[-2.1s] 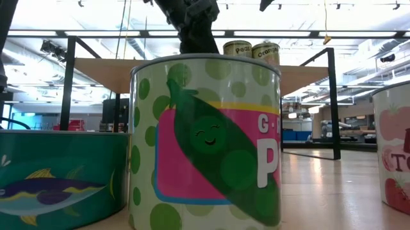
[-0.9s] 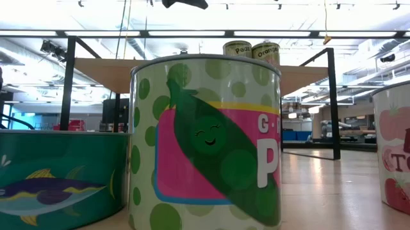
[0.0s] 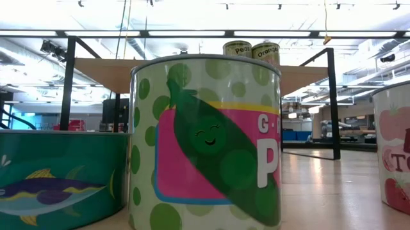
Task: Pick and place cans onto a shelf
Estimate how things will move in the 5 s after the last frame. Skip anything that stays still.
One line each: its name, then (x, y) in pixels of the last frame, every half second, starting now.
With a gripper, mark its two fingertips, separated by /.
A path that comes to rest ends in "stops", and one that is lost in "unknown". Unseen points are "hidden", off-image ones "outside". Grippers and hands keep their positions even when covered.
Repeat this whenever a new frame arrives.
carrots can: hidden hidden hidden hidden hidden hidden hidden hidden hidden (147, 84) (156, 27)
robot's left gripper: outside outside outside (53, 98)/(35, 78) (107, 100)/(99, 76) (140, 105)/(141, 85) (163, 99)/(168, 75) (167, 107)/(173, 86) (170, 107)/(175, 88) (157, 86)/(150, 55) (173, 16)/outside

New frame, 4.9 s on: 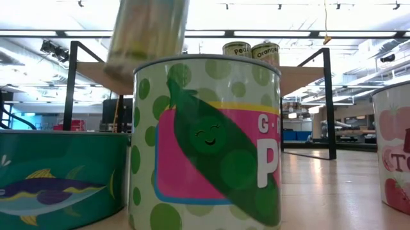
carrots can: (147, 33) (191, 0) (213, 6) (199, 33) (200, 53) (204, 57) (206, 58) (206, 59) (205, 61) stops
robot's left gripper: (167, 30)/outside outside (212, 1)/outside (203, 36)/(202, 19) (205, 51)/(203, 40) (210, 57)/(208, 47) (209, 57)/(208, 47) (209, 58)/(208, 47) (208, 64)/(207, 53) (208, 64)/(206, 54) (218, 58)/(216, 48)

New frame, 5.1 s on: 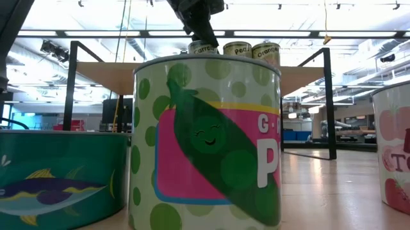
robot's left gripper: (219, 56)/(218, 46) (206, 41)/(205, 26) (179, 59)/(177, 49) (189, 71)/(190, 65) (188, 69)/(190, 62) (182, 27)/(176, 2) outside (255, 42)/(250, 12) (259, 80)/(245, 64) (248, 93)/(230, 80) (246, 83)/(220, 77)

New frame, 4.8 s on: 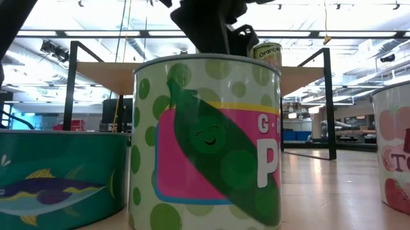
robot's left gripper: (245, 88)/(224, 75) (248, 78)/(226, 77) (260, 77)/(249, 66) (251, 85)/(235, 68) (246, 79)/(218, 58) (234, 74)/(201, 33) (262, 63)/(252, 47) (261, 71)/(254, 45) (256, 75)/(253, 47) (245, 81)/(241, 59) (241, 91)/(243, 74)

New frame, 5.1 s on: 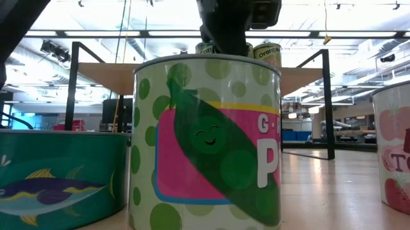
peaches can: hidden hidden hidden hidden hidden hidden (267, 107) (277, 107) (291, 100) (297, 87) (302, 68)
robot's left gripper: (242, 91)/(243, 77) (242, 92)/(241, 86) (238, 92)/(238, 92) (233, 79)/(233, 79) (229, 76)/(229, 76) (239, 74)/(239, 74) (251, 70)/(251, 70) (259, 70)/(259, 70) (271, 64)/(271, 64) (272, 64)/(272, 64) (272, 45)/(280, 37)
robot's right gripper: outside outside outside outside outside outside outside/(354, 39) (348, 58)/(323, 87) (326, 87)/(301, 107) (284, 87)/(278, 107) (292, 60)/(279, 91)

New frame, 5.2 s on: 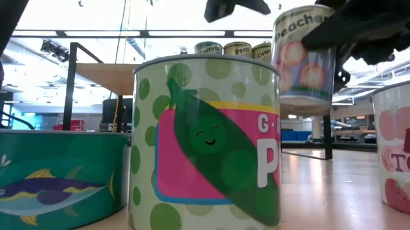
peaches can: (304, 61) (279, 21) (244, 19) (231, 34) (232, 39) (234, 41) (234, 42) (234, 42) (233, 42) (226, 43) (219, 44)
robot's left gripper: (268, 12)/outside outside outside outside outside outside outside (224, 17)/(225, 7) (228, 19)/(225, 12) (216, 26)/(212, 21) (217, 15)/(218, 6)
robot's right gripper: (301, 41)/(284, 78) outside/(263, 13) (230, 3)/(232, 27) (221, 28)/(227, 46) (220, 31)/(227, 51) (222, 17)/(229, 37) outside/(233, 7) (280, 3)/(278, 18) outside/(311, 3) outside/(311, 0) outside

